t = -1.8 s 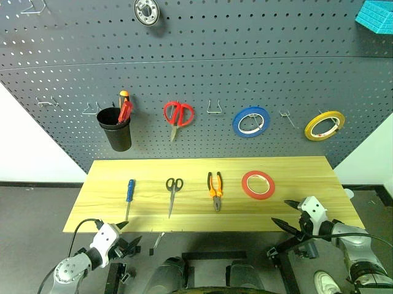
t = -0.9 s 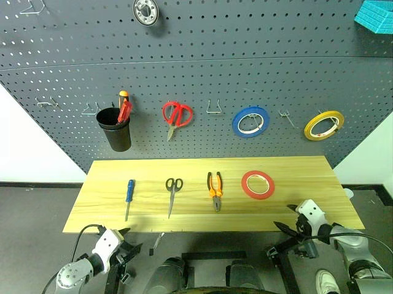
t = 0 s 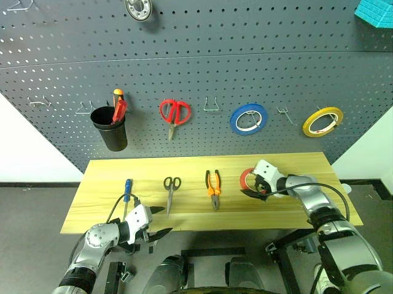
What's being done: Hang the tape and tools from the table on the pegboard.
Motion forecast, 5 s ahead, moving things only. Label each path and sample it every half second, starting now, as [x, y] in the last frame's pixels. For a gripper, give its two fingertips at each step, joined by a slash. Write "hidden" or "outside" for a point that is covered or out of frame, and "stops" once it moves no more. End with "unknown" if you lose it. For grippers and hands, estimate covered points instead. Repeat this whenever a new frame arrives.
red tape roll: [257, 182] [256, 179] [256, 178] [261, 179] [284, 173] [299, 145] [295, 122] [281, 117] [272, 115] stops
orange and black pliers: [214, 189] [213, 187] [213, 186] [214, 186] [215, 185] [213, 184] [211, 184] [210, 184] [206, 183] stops
black-handled scissors: [171, 194] [170, 192] [170, 191] [171, 191] [172, 190] hidden hidden hidden [163, 191] stops
blue screwdriver: [127, 198] [126, 196] [125, 196] [126, 195] [127, 194] [125, 195] [123, 197] [122, 197] [118, 198] hidden [119, 197]
left gripper: [165, 208]/[173, 228] [172, 206]/[180, 227] [180, 202]/[187, 225] [179, 197]/[187, 219] [189, 176]/[200, 196] [206, 157]/[220, 177] [216, 149]/[230, 170] [213, 146]/[229, 167] [184, 158]/[198, 171] [148, 179]/[160, 193] [139, 186]/[151, 200]
right gripper: [249, 173]/[240, 190] [248, 178]/[241, 192] [249, 184]/[245, 195] [254, 187]/[252, 193] [278, 183]/[276, 187] [294, 156]/[291, 163] [290, 133]/[287, 142] [284, 130]/[278, 146] [227, 176]/[220, 195] [204, 167]/[201, 187] [198, 166]/[198, 186]

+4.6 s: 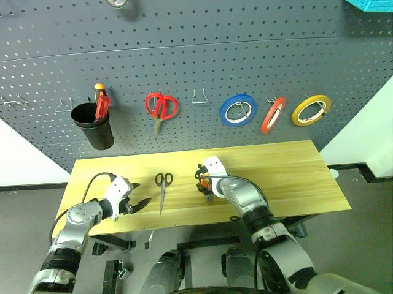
red tape roll: [273, 115] [274, 115] [273, 115] [273, 115] [275, 113] [279, 109] [281, 108] [283, 107] [287, 108] stops
orange and black pliers: [206, 183] [206, 182] [207, 181] [194, 149] [192, 77] [196, 60] [199, 69] [201, 75] [209, 76] [212, 76] [211, 79]
black-handled scissors: [163, 190] [163, 190] [163, 190] [163, 190] [163, 189] [163, 185] [164, 184] [164, 184] stops
blue screwdriver: hidden [119, 197] hidden hidden hidden hidden hidden hidden [122, 187] stops
left gripper: [141, 184]/[152, 198] [139, 187]/[151, 200] [141, 183]/[154, 197] [142, 151]/[161, 162] [143, 133]/[165, 145] [150, 129]/[173, 144] [151, 129]/[175, 143] [147, 140]/[170, 151] [139, 166]/[167, 168] [149, 180]/[174, 181] [158, 183]/[176, 183]
right gripper: [200, 165]/[197, 186] [197, 167]/[198, 186] [200, 172]/[202, 185] [196, 140]/[187, 155] [201, 74]/[183, 90] [205, 60]/[186, 73] [206, 57]/[183, 75] [219, 69]/[197, 98] [224, 144]/[218, 177] [225, 175]/[222, 205] [227, 178]/[224, 207]

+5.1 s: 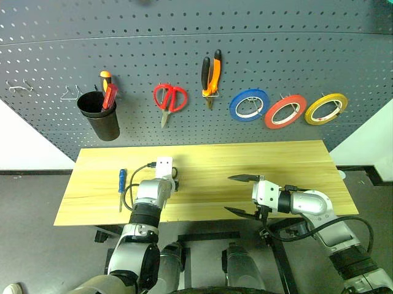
red tape roll: [286, 111] [283, 112] [281, 112] [281, 113] [276, 115] [274, 115] stops
orange and black pliers: [211, 80] [208, 80] [206, 81] [207, 83] [204, 86] [203, 87] stops
black-handled scissors: [167, 184] [162, 181] [156, 177] [157, 133] [154, 113] [150, 118] [149, 122] [155, 120] [148, 120] [152, 119] [160, 118]
left gripper: [160, 183]/[176, 183] [159, 182]/[164, 182] [152, 178]/[157, 179] [155, 135]/[161, 137] [152, 115]/[158, 117] [148, 121]/[154, 122] [147, 124]/[153, 125] [153, 123]/[159, 125] [147, 121]/[153, 122] [150, 121]/[156, 123] [145, 126]/[163, 131]
right gripper: [228, 178]/[224, 207] [228, 163]/[221, 192] [229, 145]/[217, 174] [222, 138]/[212, 168] [223, 138]/[212, 169] [224, 140]/[213, 170] [225, 140]/[213, 171] [225, 141]/[214, 171] [225, 143]/[214, 173] stops

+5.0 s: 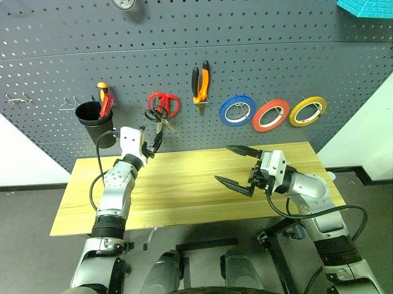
orange and black pliers: [200, 88] [203, 88] [201, 87] [201, 86] [202, 86] [207, 86] [203, 86] [194, 87] [194, 90] [202, 95] [202, 97]
black-handled scissors: [160, 118] [162, 119] [157, 118] [156, 118] [156, 118] [161, 118] [161, 118] [150, 120] [151, 121] [161, 123] [163, 125]
blue screwdriver: hidden [120, 195] [118, 196] [117, 195] [119, 183] [83, 98] [56, 62] [78, 99] [90, 115] [103, 117] [104, 119]
left gripper: [145, 126]/[163, 131] [109, 173]/[137, 174] [111, 187]/[132, 187] [113, 190]/[119, 190] [117, 176]/[123, 176] [75, 97]/[85, 98] [49, 56]/[62, 56] [59, 75]/[77, 79] [84, 126]/[103, 133] [118, 194]/[132, 202] [118, 211]/[131, 217]
right gripper: [225, 146]/[214, 176] [223, 151]/[214, 181] [225, 168]/[217, 197] [229, 170]/[220, 197] [230, 164]/[222, 194] [223, 138]/[214, 169] [220, 132]/[210, 164] [225, 137]/[214, 168] [239, 154]/[227, 180] [268, 181]/[254, 200] [284, 191]/[268, 207]

